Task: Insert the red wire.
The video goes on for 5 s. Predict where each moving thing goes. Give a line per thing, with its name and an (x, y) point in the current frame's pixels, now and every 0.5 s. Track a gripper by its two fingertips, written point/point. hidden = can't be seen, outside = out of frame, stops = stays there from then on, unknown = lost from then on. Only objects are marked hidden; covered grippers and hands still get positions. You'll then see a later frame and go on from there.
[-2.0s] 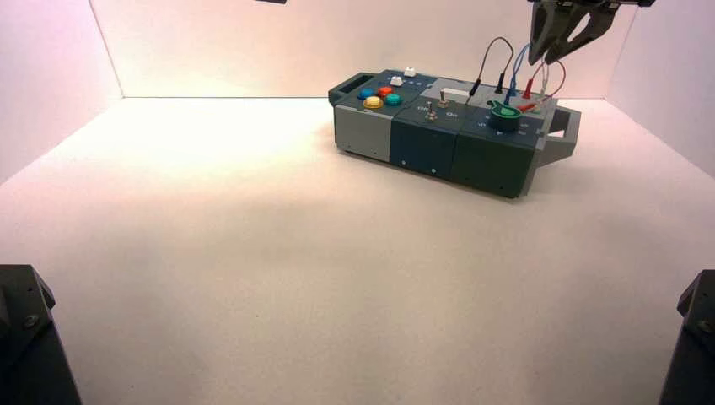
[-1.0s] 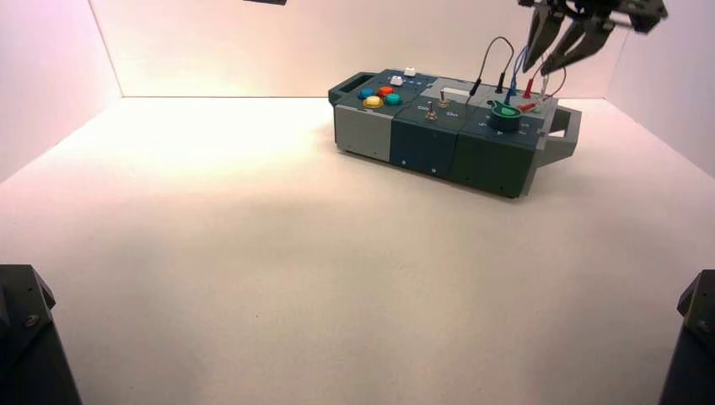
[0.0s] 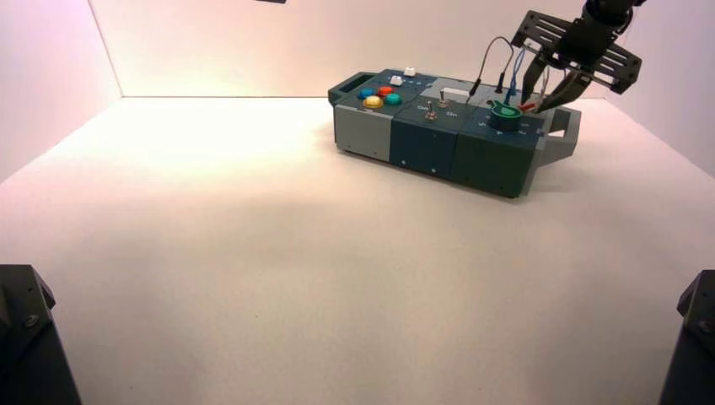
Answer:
red wire: (542, 88) (541, 88) (541, 88) (539, 88) (537, 87) (533, 84) (527, 81) stops
robot's right gripper: (516, 89)/(555, 109) (516, 88)/(555, 109) (521, 90)/(555, 110) (518, 87)/(553, 108) (518, 86)/(556, 106) (520, 75)/(559, 91) (514, 71)/(554, 86) (516, 56)/(559, 70) (526, 65)/(573, 80) (510, 86)/(552, 102) (504, 85)/(543, 102)

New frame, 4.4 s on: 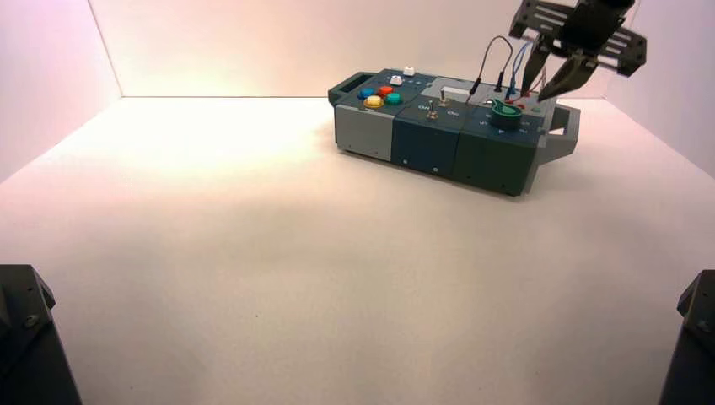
red wire: (526, 82) (526, 82) (525, 83) (525, 82) (524, 80) (528, 71) (535, 70) stops
robot's right gripper: (512, 82)/(555, 98) (504, 85)/(544, 102) (500, 88)/(538, 104) (505, 90)/(529, 99) (517, 91)/(517, 91) (534, 66)/(534, 66) (545, 62)/(546, 62) (556, 58)/(556, 58) (550, 64)/(550, 64) (545, 69)/(546, 69) (541, 58)/(541, 58)

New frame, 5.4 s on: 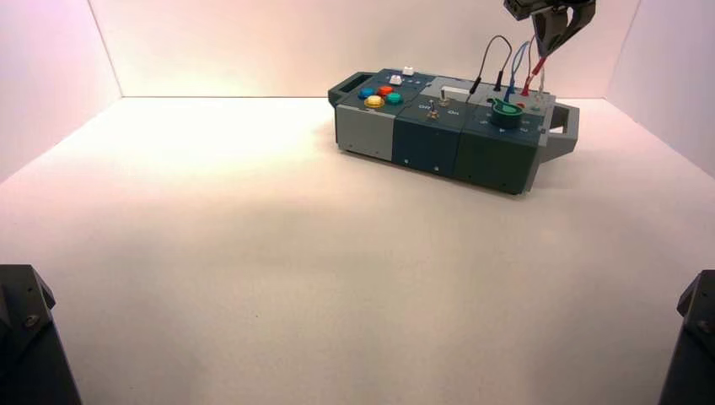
red wire: (535, 63) (533, 65) (532, 69) (531, 72) (529, 75) (529, 77) stops
robot's right gripper: (546, 46)/(546, 46) (543, 48)/(543, 48) (539, 60)/(539, 60) (536, 67)/(536, 67) (534, 69)/(534, 68) (530, 71)/(531, 71) (529, 73)/(529, 73) (520, 75)/(520, 75) (522, 82)/(522, 82) (521, 84)/(521, 84) (516, 67)/(554, 47)

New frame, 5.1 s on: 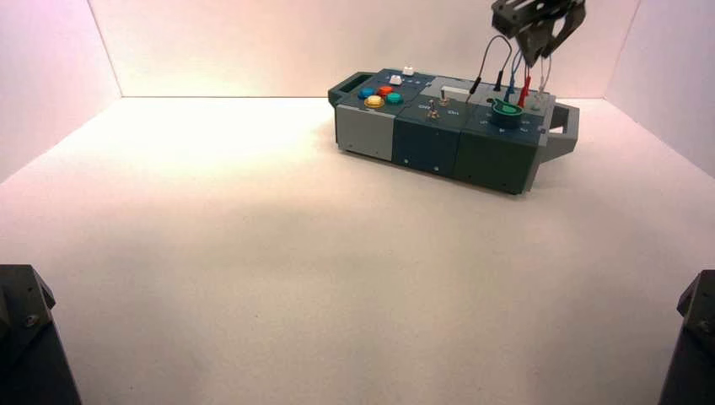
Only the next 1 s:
robot's right gripper: (521, 61)/(560, 40) (514, 49)/(560, 39) (531, 57)/(574, 47)

